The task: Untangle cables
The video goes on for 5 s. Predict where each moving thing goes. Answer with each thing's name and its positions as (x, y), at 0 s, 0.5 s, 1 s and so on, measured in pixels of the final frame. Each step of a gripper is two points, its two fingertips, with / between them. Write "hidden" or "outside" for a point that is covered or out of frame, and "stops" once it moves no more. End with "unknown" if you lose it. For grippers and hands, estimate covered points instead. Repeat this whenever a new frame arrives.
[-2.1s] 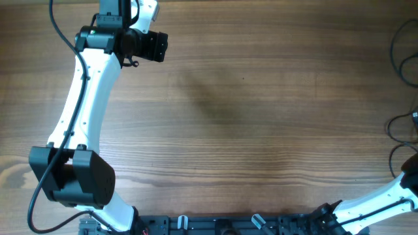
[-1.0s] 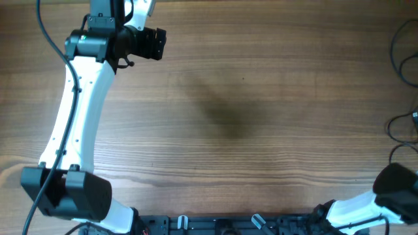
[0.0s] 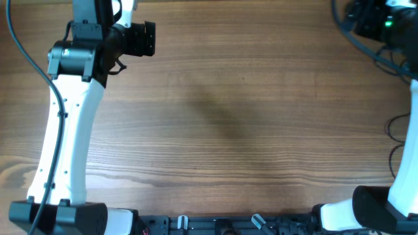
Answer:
robot's left gripper: (119, 25)/(154, 31) (104, 21)/(145, 22) (113, 15)/(152, 16) (124, 16)/(160, 17) (131, 31)/(164, 32) (131, 32)/(164, 33) (127, 44)/(161, 43) stops
robot's right gripper: (341, 7)/(383, 17) (285, 14)/(327, 15) (271, 5)/(311, 7) (264, 10)/(301, 12) (260, 20)/(296, 22) (256, 24)/(291, 25) (255, 31)/(290, 33) stops

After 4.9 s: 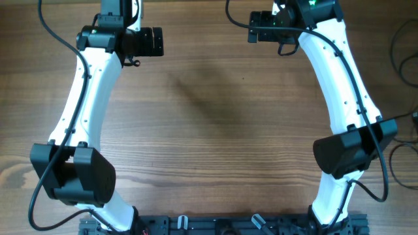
robot's left gripper: (126, 43)/(159, 42) (126, 43)/(159, 42) (126, 43)/(159, 42) (126, 44)/(159, 44) (126, 43)/(160, 40) (127, 46)/(160, 42) (123, 52)/(157, 48) (117, 67)/(152, 63) (113, 93)/(148, 90) (112, 113)/(146, 110) (112, 128)/(146, 124)

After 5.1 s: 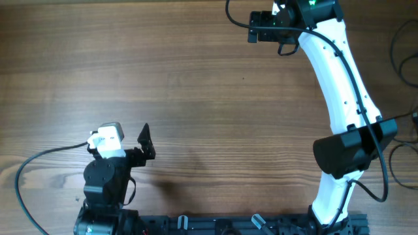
robot's left gripper: (112, 128)/(146, 125) (110, 134)/(143, 129) (108, 136)/(142, 131) (109, 135)/(141, 130) (108, 127)/(141, 123) (108, 126)/(141, 122) (104, 127)/(137, 122) stops

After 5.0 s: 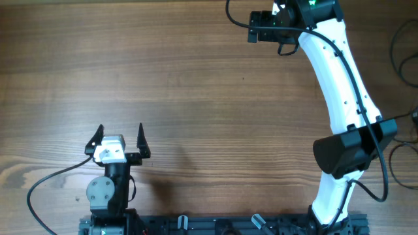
robot's right gripper: (254, 33)/(289, 34) (254, 33)/(289, 34) (258, 19)/(294, 20) (262, 4)/(300, 4) (270, 11)/(309, 13) (296, 38)/(335, 43) (298, 77)/(334, 80) (294, 110)/(328, 112) (296, 116)/(329, 118) (302, 117)/(335, 118) (302, 118)/(335, 119)

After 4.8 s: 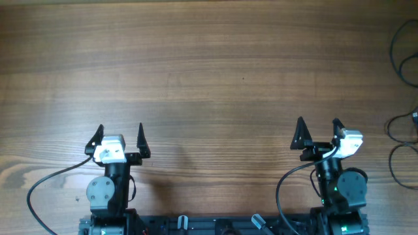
robot's right gripper: (301, 118)/(334, 119) (302, 118)/(336, 119) (297, 119)/(331, 117) (294, 121)/(327, 118) (292, 122)/(326, 118) stops

